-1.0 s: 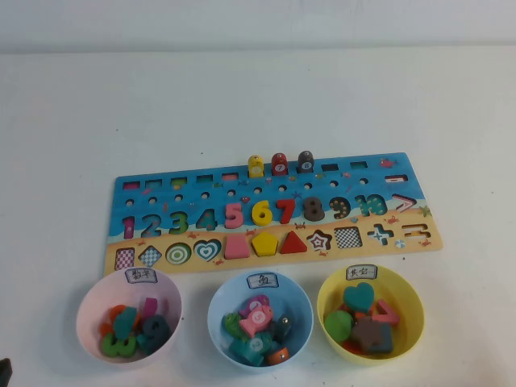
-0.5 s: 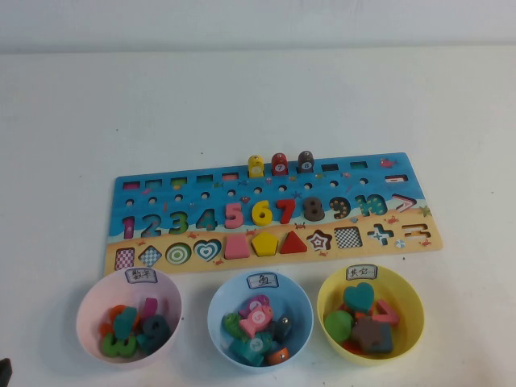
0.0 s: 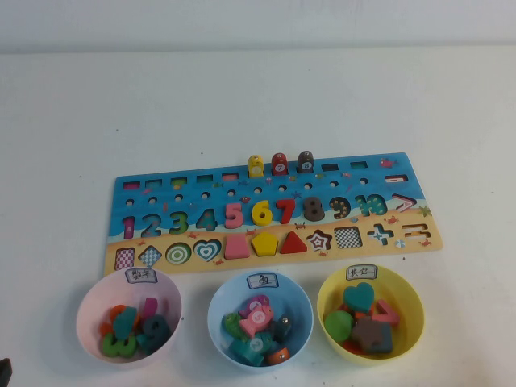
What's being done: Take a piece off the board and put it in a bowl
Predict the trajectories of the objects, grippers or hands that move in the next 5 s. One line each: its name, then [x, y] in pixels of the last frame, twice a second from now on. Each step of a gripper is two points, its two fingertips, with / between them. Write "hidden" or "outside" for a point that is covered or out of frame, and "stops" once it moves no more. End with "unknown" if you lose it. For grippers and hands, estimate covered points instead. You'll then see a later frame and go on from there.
brown number 8 piece: [314, 209] [314, 209] [314, 209] [314, 209] [314, 209] [314, 209] [314, 209] [314, 209] [312, 195] [310, 182] [285, 186]
robot's right gripper: outside outside outside [486, 243]/[486, 243] [331, 218]/[333, 217] [305, 208]/[330, 204] [301, 207]/[327, 201] [301, 211]/[326, 205] [306, 209]/[322, 205] [311, 183]/[328, 179] [273, 184]/[292, 177]

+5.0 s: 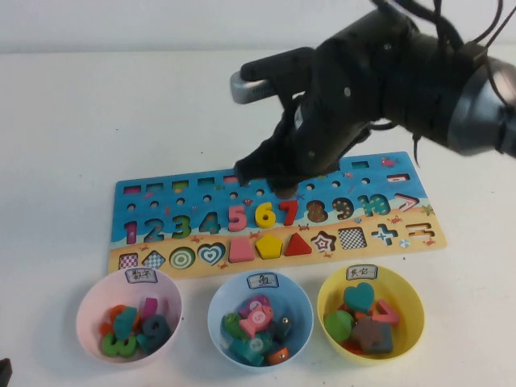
brown number 8 piece: [285, 186] hidden hidden [139, 342] stops
robot's right gripper: [273, 184]/[292, 177] [158, 307]/[177, 295] [128, 330]/[147, 318] [122, 331]/[151, 311] [209, 294]/[212, 292] [400, 341]/[400, 341] [423, 331]/[423, 331] outside outside outside outside

